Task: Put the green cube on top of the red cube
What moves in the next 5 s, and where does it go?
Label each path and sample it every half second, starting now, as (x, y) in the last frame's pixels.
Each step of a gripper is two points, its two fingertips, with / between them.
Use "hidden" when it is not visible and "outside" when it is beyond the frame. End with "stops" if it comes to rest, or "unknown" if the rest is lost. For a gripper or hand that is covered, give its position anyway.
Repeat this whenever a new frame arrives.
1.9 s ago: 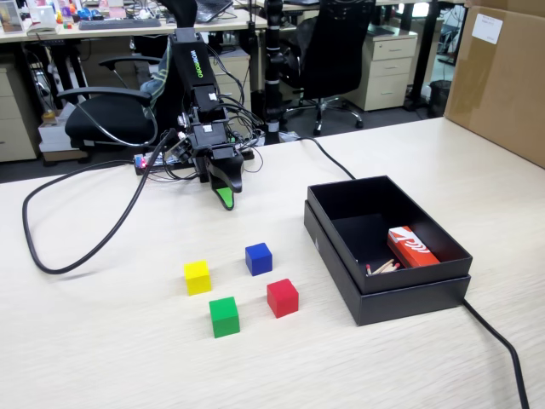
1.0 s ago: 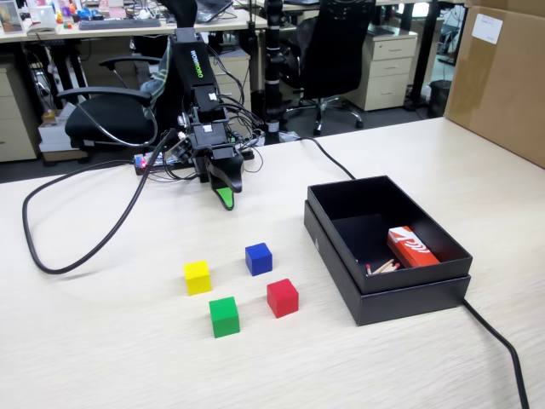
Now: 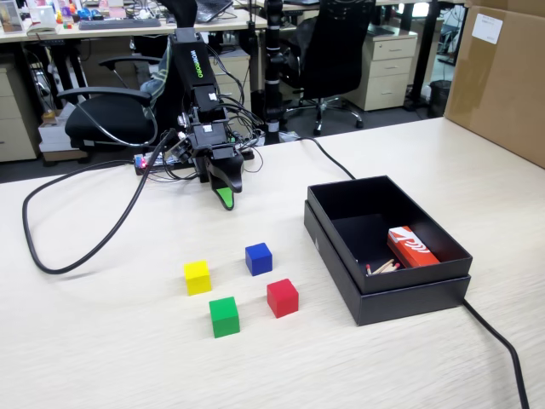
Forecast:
robot gripper: (230, 209)/(238, 191) (230, 209)/(238, 191) (230, 209)/(238, 191) (230, 209)/(238, 191) (230, 209)/(238, 191) (230, 209)/(238, 191) (227, 205)/(237, 196) (230, 196)/(240, 187) (232, 209)/(238, 196) (225, 255)/(227, 257) (222, 293)/(224, 309)

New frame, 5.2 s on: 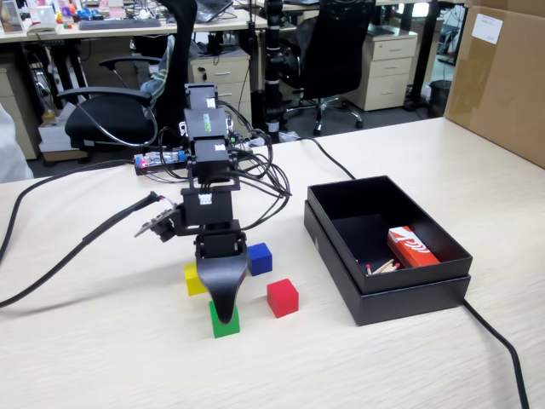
green cube: (225, 317) (225, 316) (224, 313) (227, 298) (239, 275) (277, 248) (277, 272) (279, 275) stops
robot gripper: (223, 303)/(225, 322) (223, 310)/(225, 327) (225, 309)/(227, 324) (227, 294)/(230, 308) (239, 272)/(243, 284) (277, 245)/(282, 256) (277, 269)/(282, 280) (279, 272)/(285, 283) (280, 268)/(288, 279) (277, 235)/(286, 237) (238, 181)/(241, 173)

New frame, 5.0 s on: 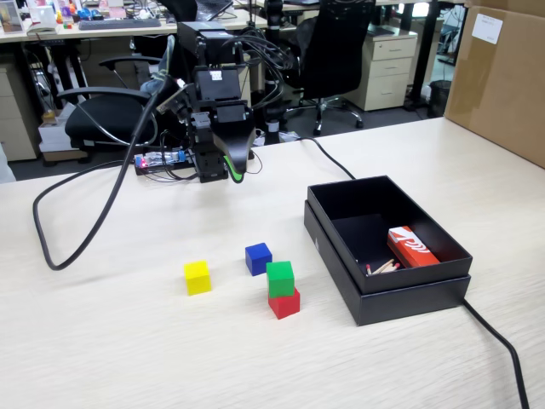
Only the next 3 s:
robot gripper: (238, 181)/(241, 173) (225, 181)/(229, 175) (225, 204)/(232, 198) (227, 209)/(233, 192) stops

